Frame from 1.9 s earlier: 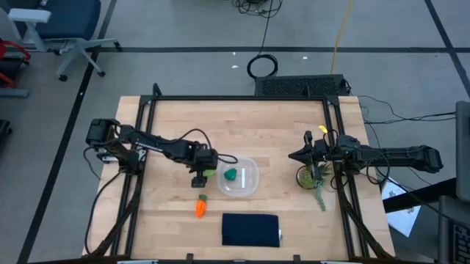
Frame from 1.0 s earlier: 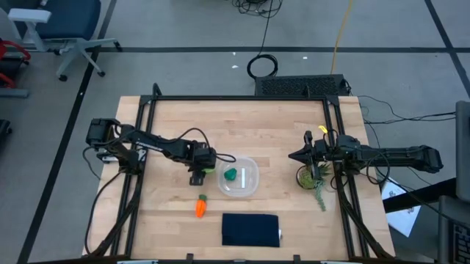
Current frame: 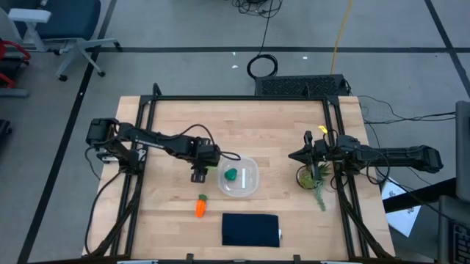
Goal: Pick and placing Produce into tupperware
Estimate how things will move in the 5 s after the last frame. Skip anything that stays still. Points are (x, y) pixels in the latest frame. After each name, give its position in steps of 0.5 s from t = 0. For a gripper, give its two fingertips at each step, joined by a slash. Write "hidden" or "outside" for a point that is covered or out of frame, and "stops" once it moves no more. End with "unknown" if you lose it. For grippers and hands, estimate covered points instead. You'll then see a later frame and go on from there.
light green toy lettuce: (210, 163) (216, 161) (222, 158) (228, 156) (238, 159) (243, 163) (245, 168) (246, 172) (246, 175) stops
robot's left gripper: (209, 159)/(207, 169) (214, 155)/(212, 166) (216, 153)/(214, 164) (228, 153)/(227, 163) (240, 150)/(239, 161) (248, 158)/(246, 168) (246, 162)/(241, 171) (248, 167)/(241, 175) (250, 170)/(244, 178) stops

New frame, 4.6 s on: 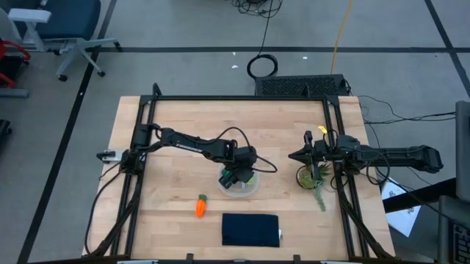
robot's left gripper: (249, 173)/(242, 180) (249, 173)/(242, 180) (248, 174)/(240, 182) (249, 173)/(240, 183) (248, 172)/(240, 182) (247, 171)/(238, 181) (249, 164)/(241, 175) (239, 162)/(238, 164) (231, 155)/(231, 155) (221, 142)/(221, 142) (207, 150)/(207, 150)

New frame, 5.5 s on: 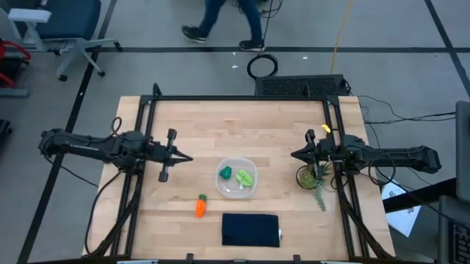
robot's left gripper: (193, 159)/(193, 159) (190, 163)/(190, 163) (190, 162)/(190, 163) (190, 162)/(190, 162) (196, 165)/(196, 166) (199, 178)/(199, 178) (202, 188)/(201, 188) (209, 189)/(206, 193) (212, 181)/(204, 192) (210, 185)/(203, 200) (206, 200)/(208, 211)

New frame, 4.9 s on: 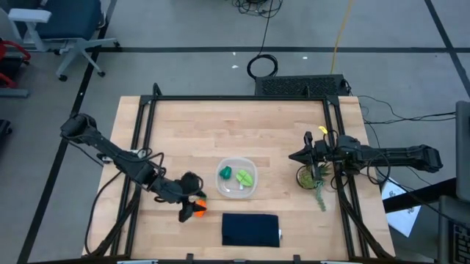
robot's left gripper: (207, 197)/(207, 210) (215, 198)/(218, 208) (205, 194)/(213, 202) (201, 198)/(212, 207) (199, 204)/(211, 211) (195, 202)/(207, 208) (195, 201)/(208, 208) (196, 201)/(208, 208) (198, 203)/(210, 210) (199, 204)/(210, 212) (205, 207)/(209, 213)

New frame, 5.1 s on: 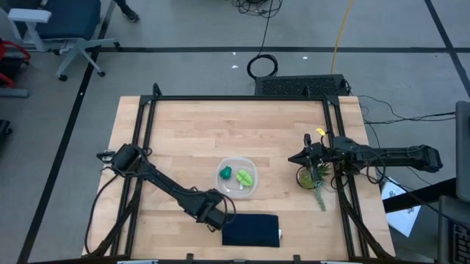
orange toy carrot: hidden hidden hidden (209, 186) (209, 178) (225, 171) (231, 172) (235, 175) (237, 177) stops
robot's left gripper: (205, 207)/(209, 213) (205, 205)/(209, 211) (206, 196)/(210, 202) (207, 182)/(211, 189) (208, 171)/(212, 179) (226, 164)/(229, 173) (234, 164)/(236, 172) (241, 169)/(242, 177) (238, 176)/(238, 184) stops

